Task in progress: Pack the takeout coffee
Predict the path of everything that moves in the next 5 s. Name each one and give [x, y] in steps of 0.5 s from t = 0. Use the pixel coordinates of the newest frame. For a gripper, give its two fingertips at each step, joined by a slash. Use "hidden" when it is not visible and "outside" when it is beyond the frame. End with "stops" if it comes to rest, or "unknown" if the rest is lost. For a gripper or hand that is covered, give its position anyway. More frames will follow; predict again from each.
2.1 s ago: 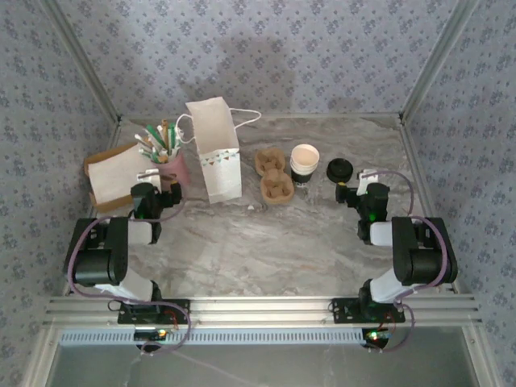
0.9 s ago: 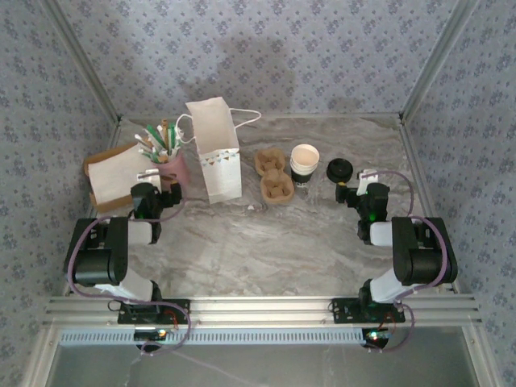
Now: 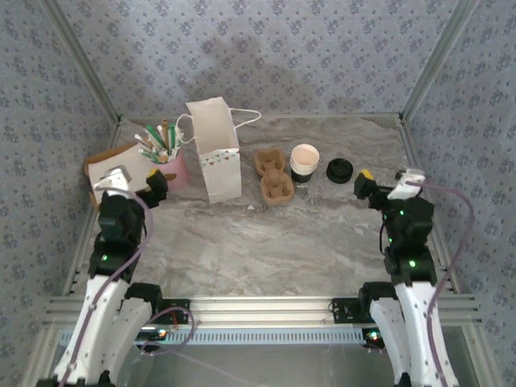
white paper cup: [304, 162] [304, 162] [304, 162] [304, 162] [304, 162] [304, 162] [305, 162] [307, 161] [309, 156] [308, 159] [305, 177]
robot's left gripper: [124, 181]/[154, 170] [133, 205]/[153, 191] [162, 212]/[177, 196] [212, 220]/[228, 215] [248, 203]/[265, 199] [259, 197]/[276, 194] [259, 197]/[275, 194] [259, 197]/[275, 195] [259, 197]/[275, 195] [254, 191]/[276, 188] [229, 185]/[255, 183]
robot's right gripper: [364, 171]/[397, 176] [362, 187]/[388, 198] [325, 168]/[343, 174] [298, 157]/[310, 157] [289, 154]/[297, 152] [292, 158]/[297, 157] [293, 159]/[296, 159] [297, 156]/[297, 156] [298, 155]/[299, 155] [303, 142]/[303, 142] [293, 177]/[293, 177]

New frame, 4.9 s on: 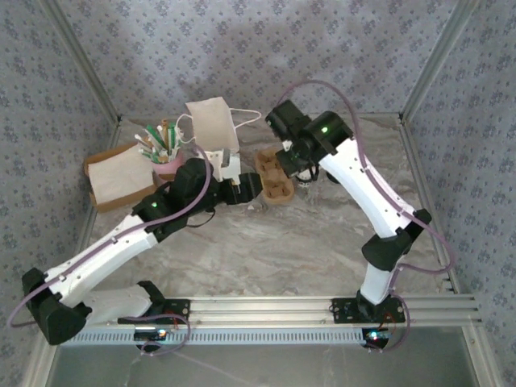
white paper cup: [307, 164] [300, 215] [298, 222] stops
robot's left gripper: [235, 183]/[260, 180] [222, 192]/[248, 188] [225, 199]/[252, 196] [240, 194]/[267, 192] [271, 187]/[299, 188] [286, 183]/[313, 186] [283, 182]/[309, 184] stops
robot's right gripper: [297, 161]/[298, 161] [287, 213]/[287, 213] [283, 224]/[287, 222] [281, 221]/[302, 213] [316, 186]/[348, 187] [331, 165]/[361, 171] [330, 161]/[357, 166] [331, 162]/[354, 166] stops

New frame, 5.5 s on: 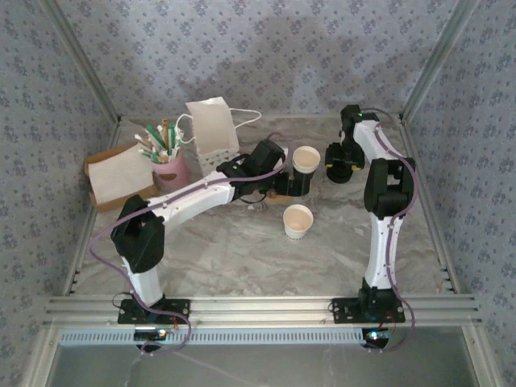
black cup lid: [339, 170] [339, 170] [340, 170] [343, 171] [351, 169] [330, 185] [307, 206] [301, 214] [299, 219] stops
robot's left gripper: [280, 184]/[306, 186] [280, 184]/[306, 186] [279, 186]/[305, 188] [277, 187]/[303, 189] [266, 185]/[292, 187] [246, 197]/[273, 199] [223, 217]/[250, 217] [218, 222]/[245, 220] [223, 222]/[249, 219] stops
robot's right gripper: [331, 165]/[352, 168] [332, 166]/[351, 168] [333, 166]/[352, 168] [334, 167]/[354, 170] [341, 165]/[362, 168] [323, 180]/[347, 179] [295, 208]/[317, 202] [290, 214]/[311, 208] [290, 219]/[312, 212] stops

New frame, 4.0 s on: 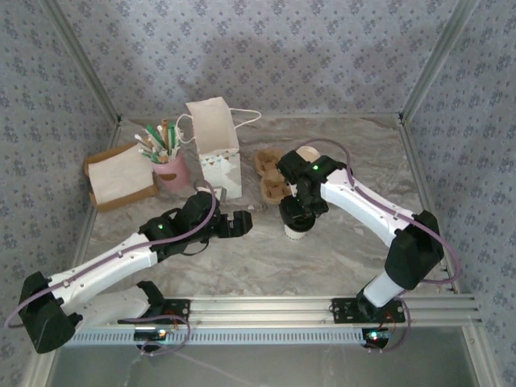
robot's left gripper: [223, 222]/[249, 219] [223, 221]/[249, 219] [224, 222]/[250, 220] [225, 222]/[251, 219] [226, 222]/[252, 220] [226, 222]/[252, 220] [227, 222]/[253, 220] [228, 223]/[253, 220] [234, 225]/[253, 223] [252, 223]/[266, 222] [260, 224]/[273, 223]

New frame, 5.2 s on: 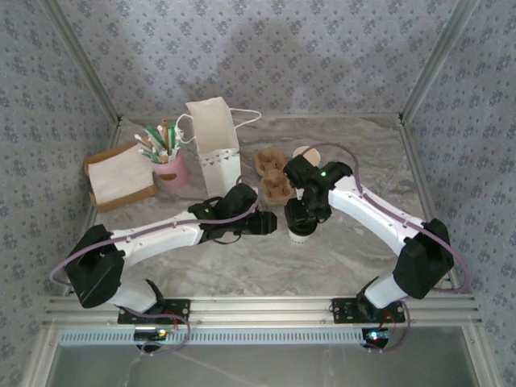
robot's left gripper: [262, 224]/[275, 224] [264, 225]/[277, 225] [264, 225]/[277, 225] [264, 226]/[277, 226] [257, 217]/[275, 217] [213, 211]/[239, 209] [207, 224]/[232, 221] [227, 223]/[245, 221] [236, 211]/[254, 210] [238, 206]/[256, 206] [238, 206]/[256, 205]
robot's right gripper: [294, 221]/[313, 217] [294, 221]/[313, 217] [295, 222]/[315, 218] [296, 222]/[315, 218] [290, 212]/[317, 206] [279, 197]/[298, 193] [268, 182]/[285, 179] [267, 172]/[281, 170] stops

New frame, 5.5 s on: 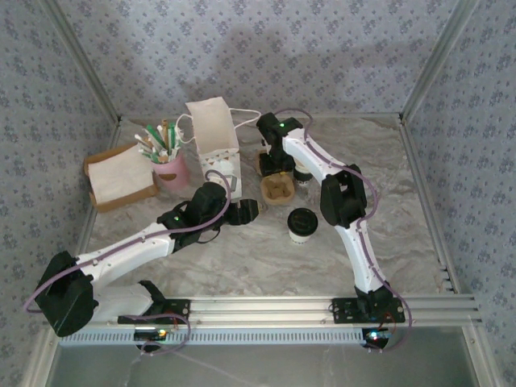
stack of paper cups: [305, 166] [311, 165] [317, 164] stops
brown cardboard cup carrier: [274, 176] [283, 177] [291, 179] stops
robot's right gripper: [268, 175]/[281, 173] [277, 178]/[289, 175] [284, 179]/[298, 176] [284, 179]/[297, 176] [284, 179]/[296, 176] [284, 175]/[295, 173] [282, 175]/[296, 172] [284, 176]/[297, 173] stops

